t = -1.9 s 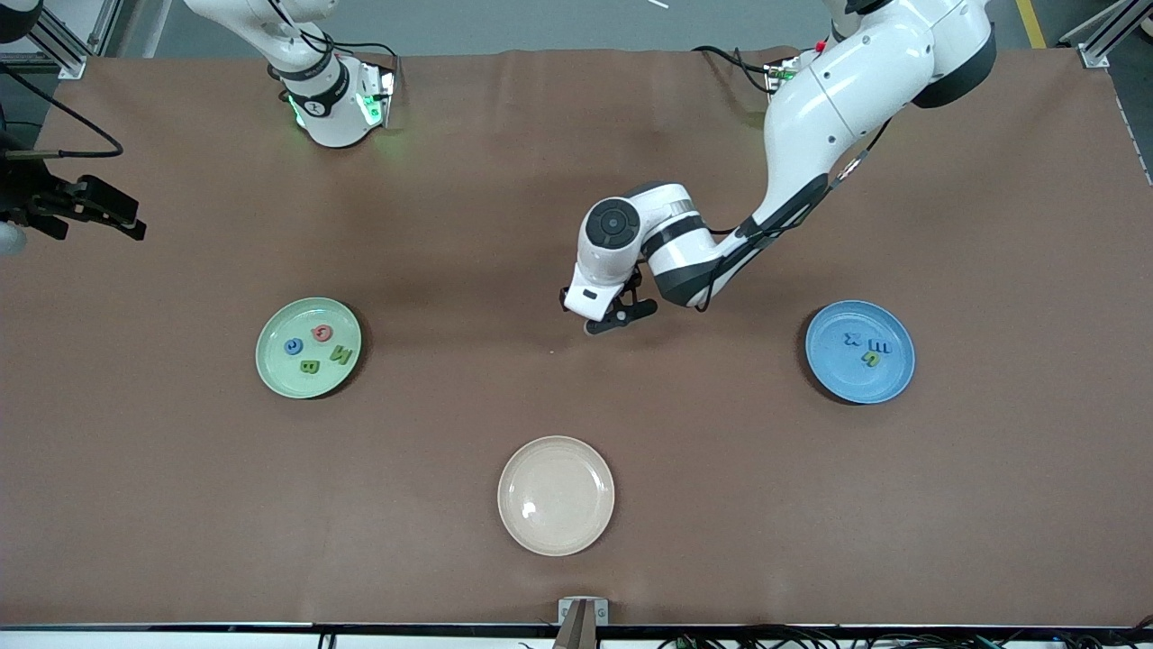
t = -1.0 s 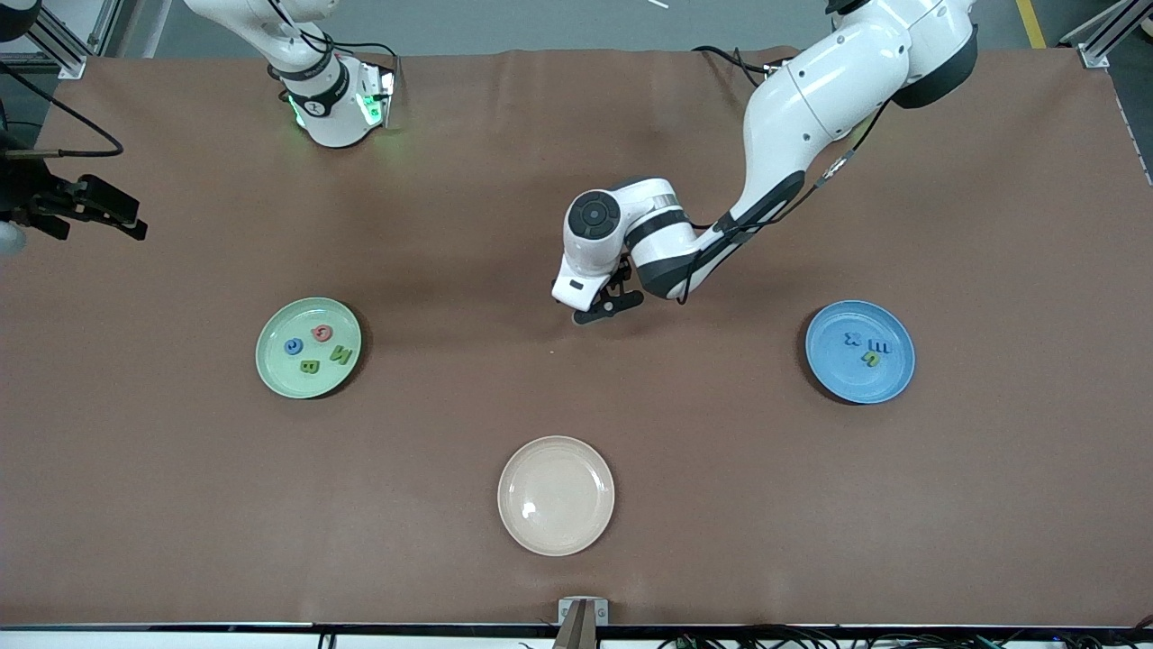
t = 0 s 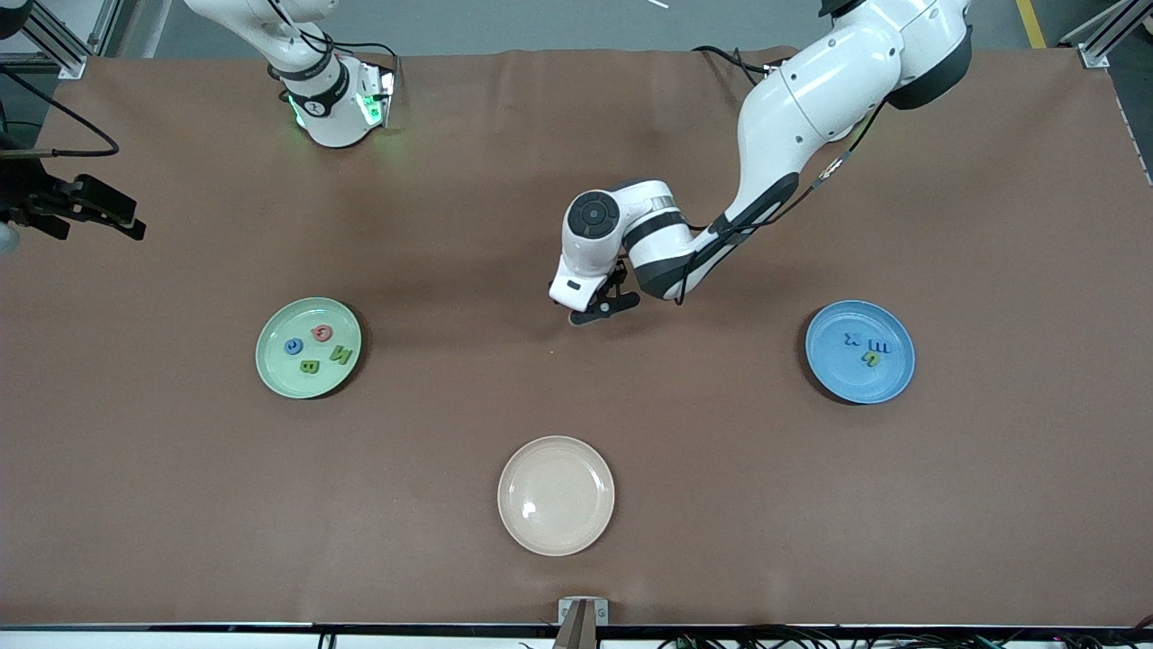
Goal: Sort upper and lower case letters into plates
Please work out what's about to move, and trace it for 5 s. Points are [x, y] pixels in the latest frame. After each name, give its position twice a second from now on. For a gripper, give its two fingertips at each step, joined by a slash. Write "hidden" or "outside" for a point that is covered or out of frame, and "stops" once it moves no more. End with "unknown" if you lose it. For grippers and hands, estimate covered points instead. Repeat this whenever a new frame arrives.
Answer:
robot's left gripper: [568, 301]/[601, 290] [571, 303]/[602, 293] [572, 302]/[597, 294] [574, 302]/[590, 297] [574, 302]/[590, 297] [593, 308]/[611, 302] [689, 308]/[709, 306] [805, 319]/[825, 322] [818, 328]/[837, 331] [827, 338]/[845, 341] [827, 338]/[845, 342]
robot's right gripper: [71, 233]/[141, 234] [71, 233]/[142, 234] [71, 233]/[141, 234] [71, 233]/[141, 234] [71, 233]/[141, 234] [71, 233]/[142, 233] [70, 231]/[140, 231] [84, 249]/[152, 250] [108, 313]/[167, 318] [142, 321]/[191, 329] [191, 333]/[233, 340]

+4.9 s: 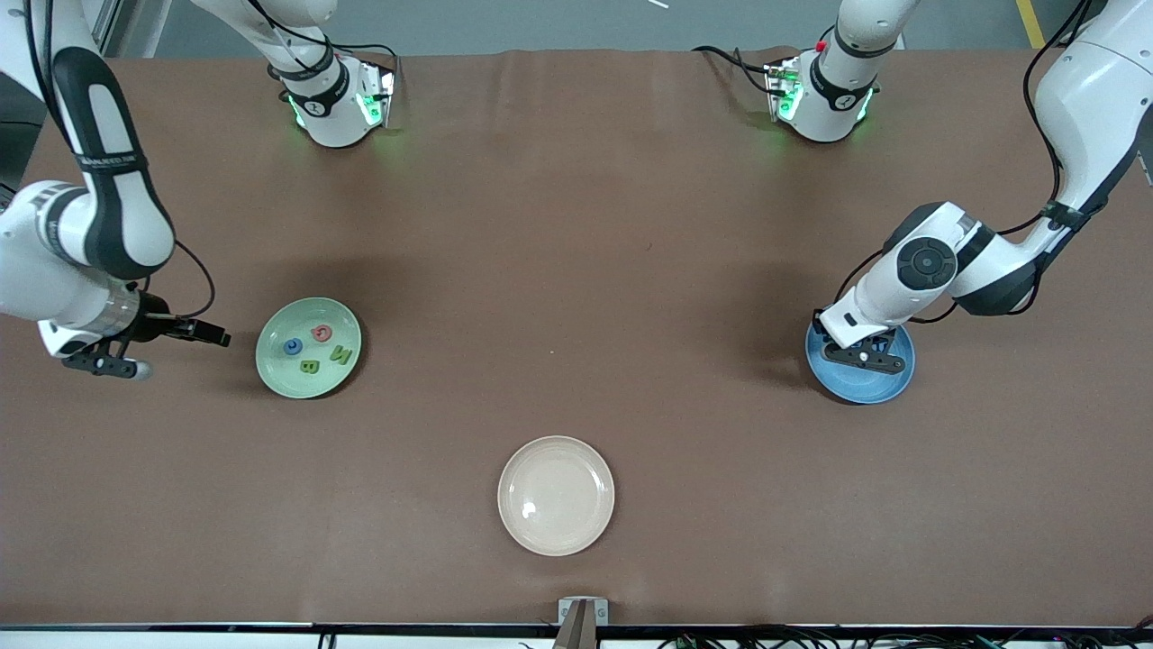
robot's left gripper: [828, 338]/[846, 342] [817, 336]/[861, 344] [824, 328]/[878, 336] [817, 316]/[874, 326] [886, 310]/[949, 324] [938, 285]/[1008, 291] [980, 262]/[1054, 268] [974, 266]/[1046, 273] [972, 268]/[1044, 274] stops
robot's right gripper: [182, 334]/[225, 341] [226, 330]/[263, 337] [251, 334]/[273, 338] [254, 334]/[275, 338] [256, 334]/[278, 338] [234, 334]/[258, 338] [175, 320]/[218, 327] [113, 302]/[174, 309] [71, 293]/[138, 301] [80, 268]/[149, 273] [92, 244]/[161, 249]

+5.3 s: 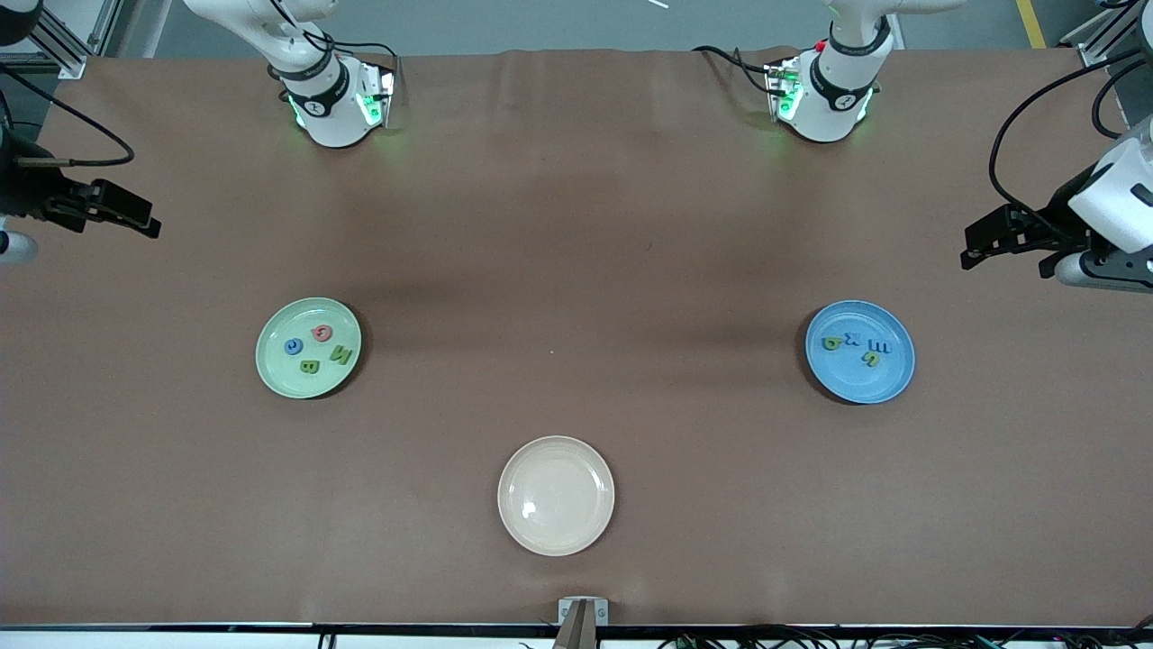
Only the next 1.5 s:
robot's left gripper: [965, 265]/[1037, 273] [971, 265]/[1044, 272] [975, 265]/[1049, 272] [992, 267]/[1068, 269]

